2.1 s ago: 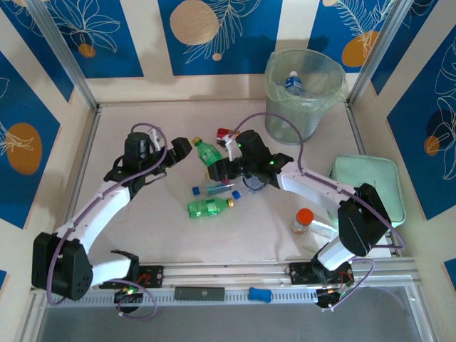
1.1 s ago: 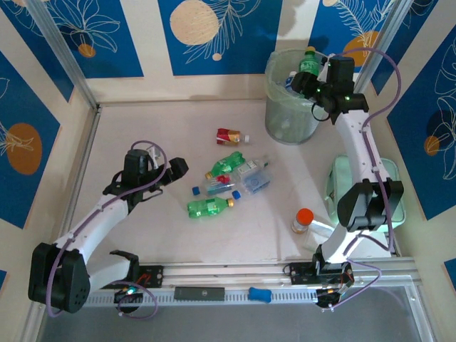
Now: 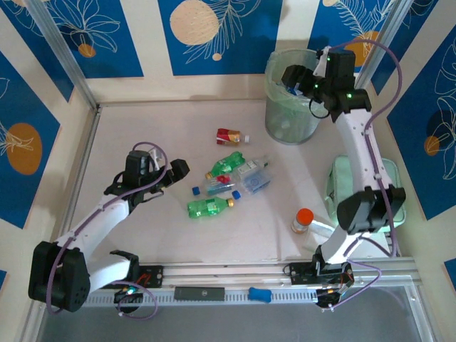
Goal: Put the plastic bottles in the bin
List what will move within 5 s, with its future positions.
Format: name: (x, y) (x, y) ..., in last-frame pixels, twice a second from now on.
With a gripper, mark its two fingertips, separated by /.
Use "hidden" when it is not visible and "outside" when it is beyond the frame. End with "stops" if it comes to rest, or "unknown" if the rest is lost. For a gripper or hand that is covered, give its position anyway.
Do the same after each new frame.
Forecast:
green bottle with yellow cap: (209, 207) (209, 209) (209, 210) (210, 211) (211, 211) (216, 206) (221, 185) (221, 158) (221, 156) (221, 153) (228, 148)
robot's left gripper: (170, 178)/(187, 167) (184, 188)/(202, 180) (192, 202)/(214, 202) (195, 212)/(217, 218) (199, 213)/(217, 221) (203, 213)/(215, 220) (215, 193)/(228, 197) (216, 167)/(228, 167) (209, 166)/(221, 166) (208, 168)/(221, 168) (193, 169)/(214, 166)
robot's right gripper: (288, 76)/(306, 84) (259, 124)/(276, 131) (247, 129)/(265, 135) (248, 130)/(266, 137) (247, 131)/(265, 138) (246, 132)/(264, 139) (242, 131)/(259, 139) (222, 141)/(237, 145) (206, 153)/(218, 155) (204, 154)/(213, 156) (219, 148)/(229, 151)

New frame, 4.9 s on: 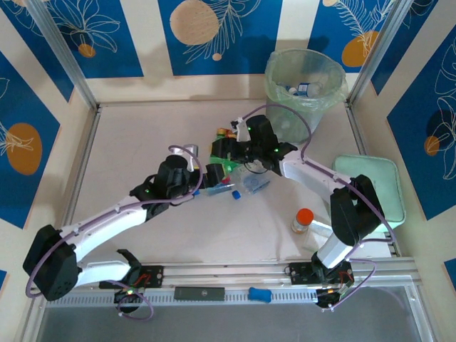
green bottle with yellow cap: (220, 152) (260, 132) (296, 92) (308, 70) (299, 72) (296, 85) stops
robot's left gripper: (200, 169)/(221, 167) (173, 181)/(193, 172) (177, 183)/(196, 173) (177, 182)/(197, 172) (176, 183)/(196, 174) (175, 184)/(195, 174) (174, 185)/(194, 176) (176, 182)/(196, 173) (173, 181)/(193, 172) stops
robot's right gripper: (212, 150)/(221, 153) (253, 127)/(264, 132) (294, 80)/(304, 88) (307, 58)/(316, 68) (298, 61)/(306, 72) (299, 57)/(310, 72) (299, 84)/(312, 97) (266, 144)/(280, 155) (252, 166)/(267, 181) (255, 172)/(268, 189) (253, 177)/(266, 193)

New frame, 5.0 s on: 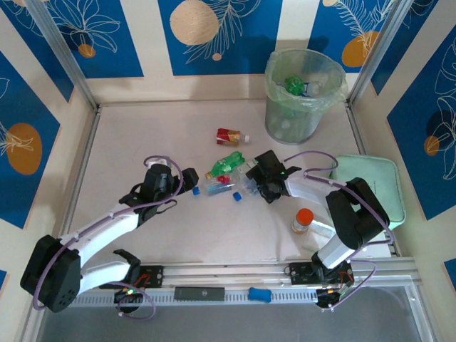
clear bottle with blue cap: (253, 185) (255, 187) (256, 175) (258, 164) (293, 108) (314, 71) (315, 61) (301, 75) (305, 85) (308, 89) (310, 90)
robot's left gripper: (172, 182)/(193, 173) (172, 182)/(193, 173) (172, 182)/(193, 173) (173, 184)/(194, 175) (174, 184)/(194, 176) (175, 185)/(195, 176) (174, 184)/(194, 175) (176, 182)/(196, 173) (178, 179)/(198, 171) (179, 175)/(200, 169) (171, 174)/(192, 168)
robot's right gripper: (253, 177)/(266, 193) (254, 179)/(264, 192) (253, 179)/(263, 190) (254, 152)/(264, 160) (275, 116)/(285, 122) (322, 53)/(329, 61) (314, 55)/(320, 64) (303, 58)/(313, 71) (305, 57)/(319, 71) (275, 105)/(293, 113) (257, 153)/(277, 160)

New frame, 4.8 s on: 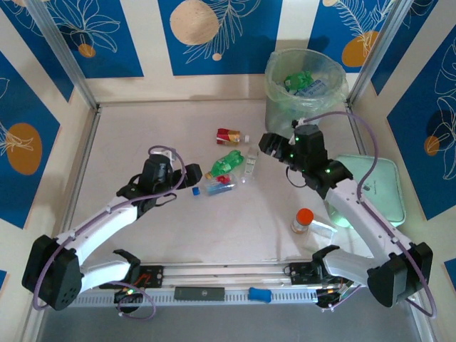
clear bottle with white label: (250, 165) (250, 165) (250, 165) (250, 165) (249, 157) (254, 121) (288, 71) (297, 63) (293, 73) (289, 82) (289, 83)
robot's left gripper: (176, 175)/(197, 169) (171, 173)/(192, 166) (174, 172)/(194, 165) (174, 173)/(194, 166) (174, 173)/(194, 166) (176, 173)/(195, 165) (175, 175)/(194, 167) (174, 174)/(193, 166) (171, 176)/(191, 168) (174, 175)/(193, 168) (186, 172)/(204, 169)
robot's right gripper: (265, 139)/(284, 146) (245, 158)/(267, 163) (240, 168)/(261, 171) (244, 170)/(259, 173) (245, 163)/(257, 165) (243, 129)/(252, 133) (282, 72)/(291, 78) (294, 63)/(303, 70) (285, 75)/(299, 85) (287, 73)/(303, 83) (245, 117)/(262, 119)

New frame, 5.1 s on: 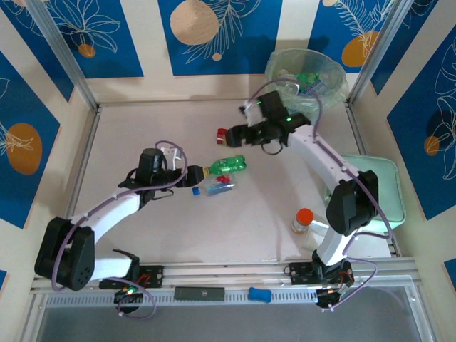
clear bottle with red and blue label: (217, 186) (217, 186) (216, 185) (218, 187) (219, 183) (217, 173) (216, 163) (255, 123) (304, 74) (312, 60) (309, 59)
robot's left gripper: (185, 174)/(203, 172) (178, 198)/(195, 197) (176, 204)/(193, 202) (177, 205)/(194, 202) (178, 202)/(196, 199) (178, 200)/(196, 196) (178, 193)/(195, 188) (191, 178)/(207, 176) (206, 176)/(223, 176) (203, 175)/(220, 176) (201, 175)/(219, 176)
robot's right gripper: (228, 141)/(244, 138) (205, 184)/(219, 175) (206, 190)/(219, 177) (210, 190)/(222, 175) (217, 197)/(229, 181) (222, 199)/(230, 188) (214, 182)/(222, 175) (238, 135)/(248, 133) (294, 82)/(305, 85) (302, 63)/(312, 69) (296, 66)/(311, 77)

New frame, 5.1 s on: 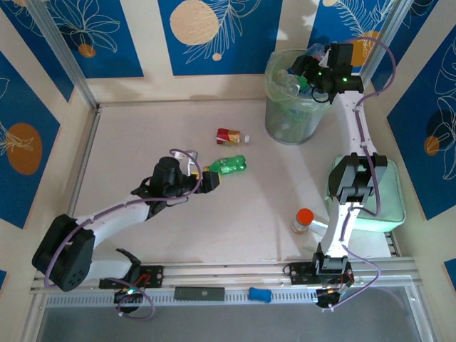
green bottle with yellow cap: (227, 165) (227, 165) (227, 165) (227, 165) (227, 165) (232, 170) (234, 170) (234, 167) (233, 161) (234, 162) (250, 155)
robot's left gripper: (201, 175)/(219, 176) (200, 172)/(219, 174) (203, 153)/(222, 155) (209, 150)/(227, 154) (215, 162)/(232, 168) (221, 171)/(236, 179) (224, 174)/(234, 180) (225, 174)/(235, 178) (228, 166)/(237, 168) (230, 169)/(238, 171) (223, 166)/(238, 169)
robot's right gripper: (297, 67)/(312, 78) (299, 77)/(317, 86) (269, 133)/(291, 141) (254, 151)/(275, 160) (255, 150)/(276, 159) (257, 150)/(277, 161) (258, 150)/(278, 161) (253, 148)/(270, 159) (232, 150)/(245, 159) (232, 151)/(240, 157) (248, 144)/(257, 150)

